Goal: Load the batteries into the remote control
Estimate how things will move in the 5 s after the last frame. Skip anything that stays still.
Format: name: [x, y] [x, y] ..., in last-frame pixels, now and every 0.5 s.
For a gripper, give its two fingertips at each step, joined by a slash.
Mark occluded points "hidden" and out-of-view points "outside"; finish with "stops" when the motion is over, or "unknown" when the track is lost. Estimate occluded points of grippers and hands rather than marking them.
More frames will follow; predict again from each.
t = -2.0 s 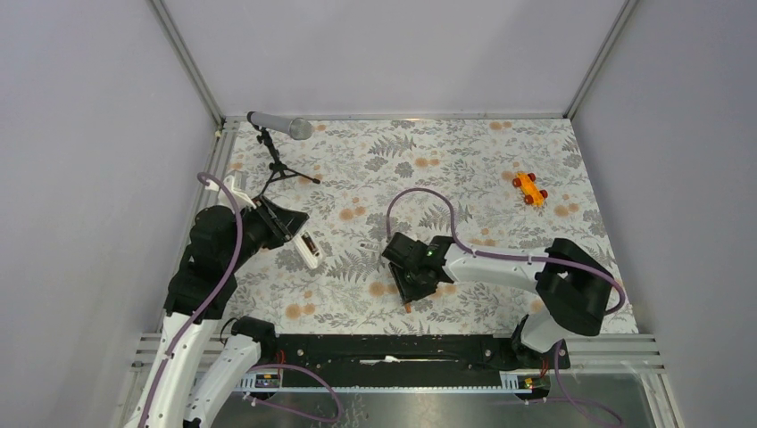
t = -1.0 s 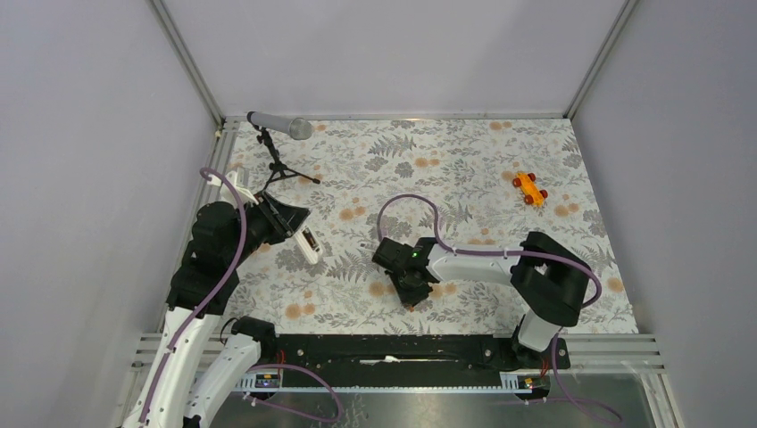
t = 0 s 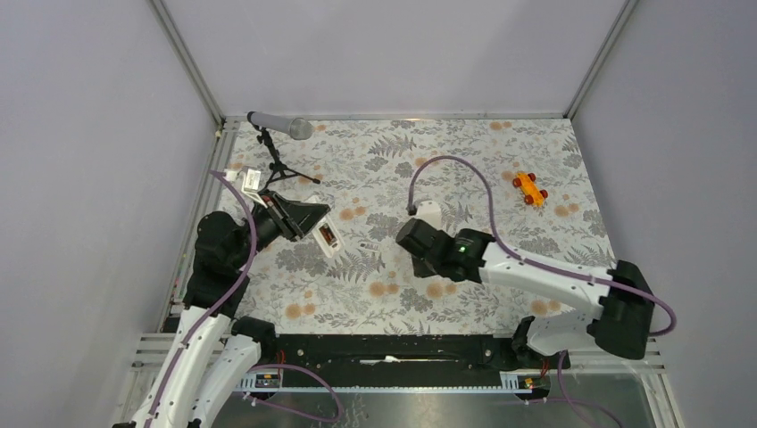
white remote control: [324, 232] [338, 229] [344, 242] [362, 259] [365, 258] [365, 258] [365, 258] [365, 257] [364, 253] [362, 243] [359, 233]
orange battery: hidden hidden [385, 241] [376, 250] [371, 259] [370, 261] [370, 261] [370, 261] [369, 256] [365, 245] [361, 232]
robot's left gripper: [323, 203]/[327, 204] [342, 202]/[343, 204] [346, 214]/[347, 213] [365, 235]/[366, 232] [369, 233]/[370, 230] [369, 233]/[370, 230] [369, 233]/[370, 230] [369, 233]/[370, 230] [368, 231]/[369, 228] [365, 219]/[364, 216] [361, 211]/[359, 207]
robot's right gripper: [417, 264]/[421, 263] [406, 241]/[409, 241] [381, 241]/[383, 240] [375, 252]/[377, 252] [374, 260]/[377, 259] [368, 263]/[370, 262] [369, 263]/[373, 262] [366, 264]/[373, 262] [359, 253]/[376, 250] [370, 253]/[397, 252] [354, 235]/[375, 238]

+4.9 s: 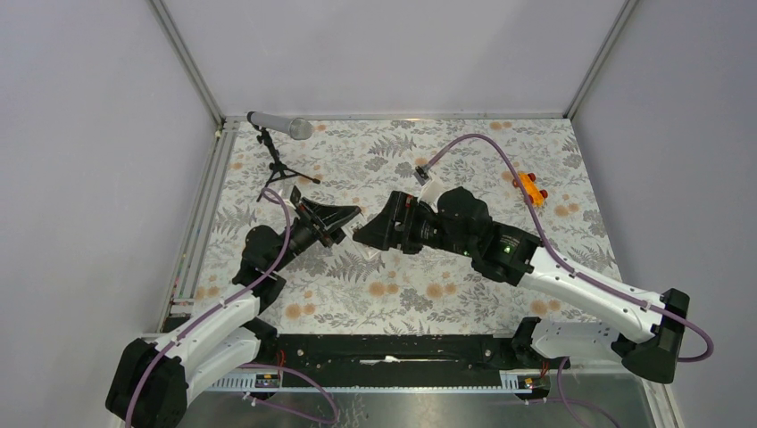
robot's right gripper: [354, 235]/[376, 238] [359, 235]/[372, 237] [358, 235]/[367, 237] [347, 236]/[364, 241] [353, 235]/[366, 238] [364, 234]/[374, 238] [361, 236]/[368, 239] [356, 237]/[370, 244] [357, 243]/[367, 242] [360, 252]/[366, 250] [357, 251]/[370, 247]

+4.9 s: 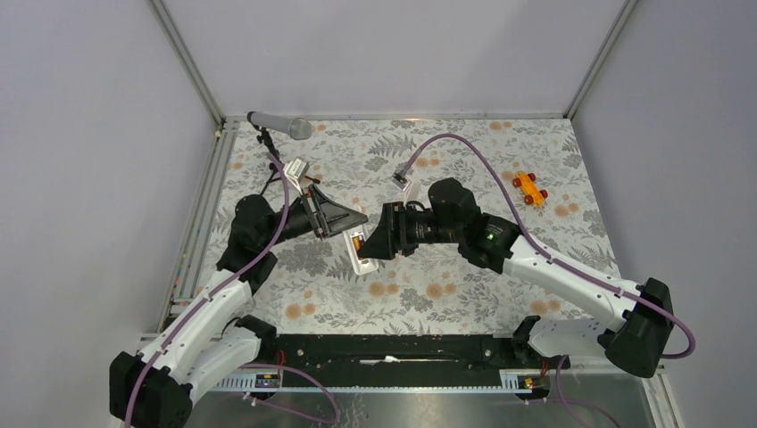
white remote control: [360, 247] [358, 246] [357, 245] [357, 245] [356, 245] [355, 244] [353, 244] [325, 248] [303, 260] stops
orange battery: [358, 247] [357, 247] [356, 246] [356, 247] [355, 246] [354, 245] [352, 245] [327, 248] [308, 259] stops
robot's left gripper: [366, 217]/[367, 216] [365, 216]/[366, 215] [364, 216]/[365, 214] [364, 217]/[365, 215] [363, 216]/[364, 215] [363, 216]/[363, 214] [361, 216]/[363, 214] [323, 222]/[327, 219] [294, 241]/[299, 237] stops
robot's right gripper: [358, 252]/[369, 248] [359, 240]/[371, 239] [359, 239]/[364, 238] [358, 240]/[369, 240] [358, 247]/[369, 245] [358, 248]/[366, 246] [355, 247]/[368, 245] [367, 242]/[387, 231] [381, 255]/[394, 235] [379, 255]/[387, 238] [373, 253]/[378, 242]

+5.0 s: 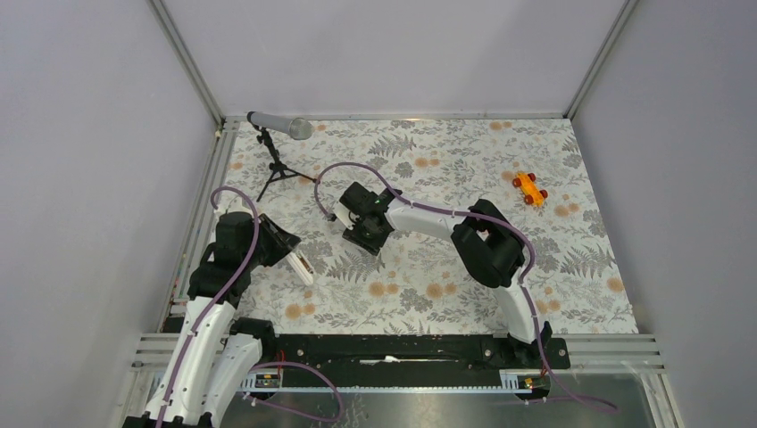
white remote control: [299, 264] [299, 264] [318, 256] [357, 245] [361, 234] [361, 230] [361, 227] [360, 228] [359, 232] stops
orange battery: [304, 262] [304, 262] [320, 256] [357, 246] [362, 235] stops
robot's left gripper: [292, 243]/[297, 238] [292, 241]/[298, 237] [312, 233]/[317, 230] [355, 218]/[357, 218] [360, 206]/[362, 206] [356, 202]/[357, 201] [356, 202]/[357, 201] [356, 202]/[357, 201] [356, 205]/[358, 204] stops
robot's right gripper: [373, 252]/[378, 242] [375, 248]/[379, 242] [390, 248]/[396, 242] [385, 248]/[391, 241] [379, 245]/[386, 237] [368, 244]/[375, 237] [374, 243]/[379, 233] [374, 240]/[380, 229] [366, 236]/[374, 228] [366, 243]/[375, 236] [366, 242]/[374, 236]

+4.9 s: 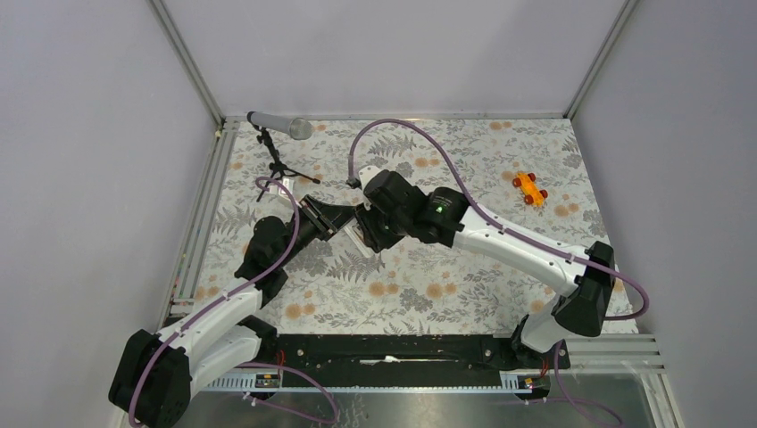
robot's left gripper: [356, 209]/[358, 207] [356, 209]/[358, 207] [356, 211]/[358, 209] [356, 213]/[359, 211] [357, 214]/[359, 211] [355, 212]/[357, 209] [351, 203]/[351, 200] [350, 199]/[349, 195] stops
robot's right gripper: [366, 242]/[375, 236] [365, 242]/[373, 236] [364, 244]/[373, 238] [362, 244]/[372, 237] [358, 243]/[371, 234] [348, 241]/[375, 226] [370, 225]/[398, 225] [360, 218]/[381, 227] [357, 223]/[370, 229] [354, 223]/[365, 229] [352, 218]/[368, 229]

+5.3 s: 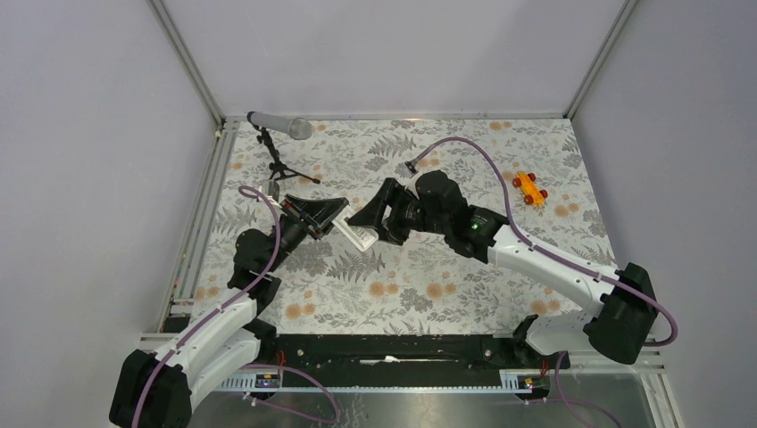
white remote control: [354, 227] [354, 225] [354, 223] [353, 223] [353, 225] [355, 229] [358, 236] [361, 231] hidden hidden [435, 245]
robot's left gripper: [347, 201]/[346, 198] [347, 201]/[346, 198] [348, 198]/[346, 194] [348, 196]/[346, 193] [352, 197]/[350, 194] [355, 200]/[354, 197] [362, 208]/[362, 206] [358, 212]/[362, 204] [310, 223]/[334, 212] [293, 229]/[321, 219] [277, 233]/[308, 223]
robot's right gripper: [349, 221]/[364, 231] [346, 220]/[363, 227] [350, 222]/[358, 225] [345, 217]/[362, 223] [355, 230]/[363, 228] [353, 234]/[363, 232] [355, 241]/[360, 238] [356, 235]/[360, 235] [429, 249]/[436, 247] [450, 246]/[456, 243] [428, 243]/[448, 235]

